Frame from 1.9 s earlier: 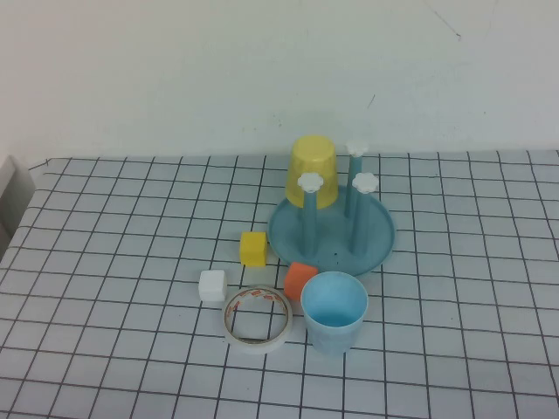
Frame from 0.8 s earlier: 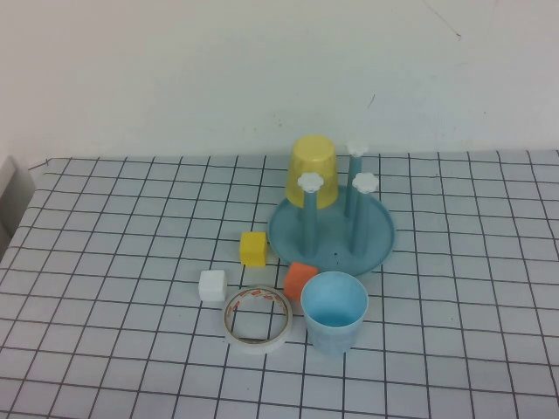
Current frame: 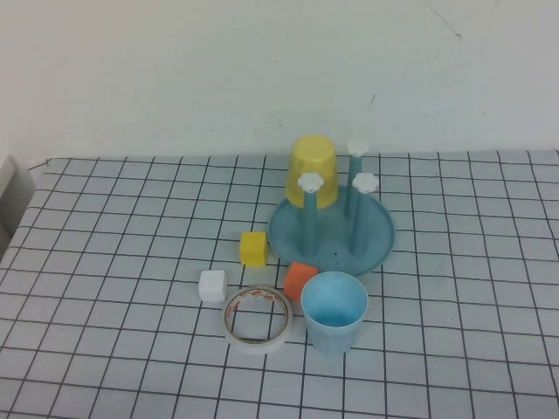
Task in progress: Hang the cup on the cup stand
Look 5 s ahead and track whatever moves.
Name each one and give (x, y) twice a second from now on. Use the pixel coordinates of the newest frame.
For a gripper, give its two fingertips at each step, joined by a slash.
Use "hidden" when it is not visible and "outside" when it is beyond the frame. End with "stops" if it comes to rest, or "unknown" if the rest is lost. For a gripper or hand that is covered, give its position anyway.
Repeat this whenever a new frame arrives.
light blue cup: (334, 312) (334, 312) (334, 312) (334, 312) (334, 312) (334, 312) (334, 312) (334, 312) (335, 299) (321, 223) (301, 196)
robot's left gripper: outside outside outside (9, 356)/(9, 356) (152, 275)/(152, 275) (272, 281)/(276, 287) (301, 266)/(339, 295) (306, 286)/(333, 305) (324, 284)/(325, 285) (303, 196)/(305, 198) (273, 180)/(275, 181)

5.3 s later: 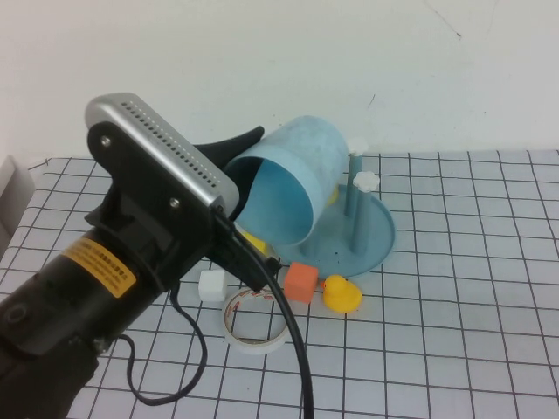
light blue cup: (289, 180) (284, 174) (280, 174) (274, 172) (279, 162) (297, 139) (351, 86) (368, 104) (371, 119) (374, 126) (380, 122)
yellow cup: (313, 171) (313, 171) (313, 171) (313, 171) (313, 171) (313, 171) (313, 171) (312, 171) (311, 170) (314, 169) (323, 165)
robot's left gripper: (266, 140)/(267, 141) (263, 135)/(265, 137) (263, 132)/(264, 133) (260, 134)/(262, 135) (263, 141)/(276, 152) (225, 154)/(272, 193) (124, 267)/(127, 269) (39, 371)/(39, 371) outside outside outside
robot's right gripper: outside (422, 187)/(424, 244) (300, 115)/(313, 176) (274, 116)/(293, 176) (280, 120)/(298, 171) (286, 90)/(313, 120) (342, 74)/(389, 60) (339, 95)/(381, 75) (336, 118)/(375, 100) (351, 118)/(392, 102) (354, 117)/(397, 104)

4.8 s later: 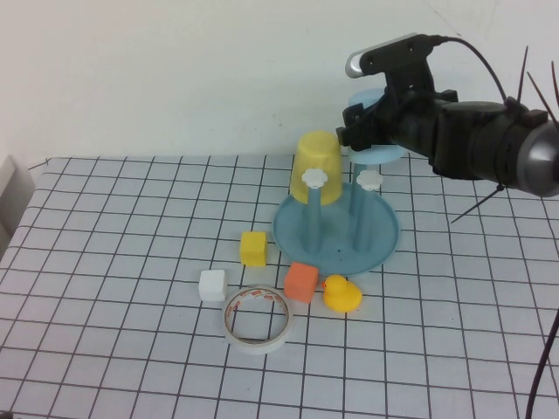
light blue cup: (376, 127) (387, 116) (381, 112) (380, 168) stops
teal cup stand: (336, 216) (346, 210) stops
yellow cup: (317, 168) (331, 160) (335, 157) (319, 154) stops
robot's right gripper: (351, 117)/(392, 103) (366, 105)/(411, 88) (352, 103)/(397, 83) (326, 102)/(365, 87) (361, 43)/(363, 42) (384, 69)/(384, 69) outside outside outside outside outside

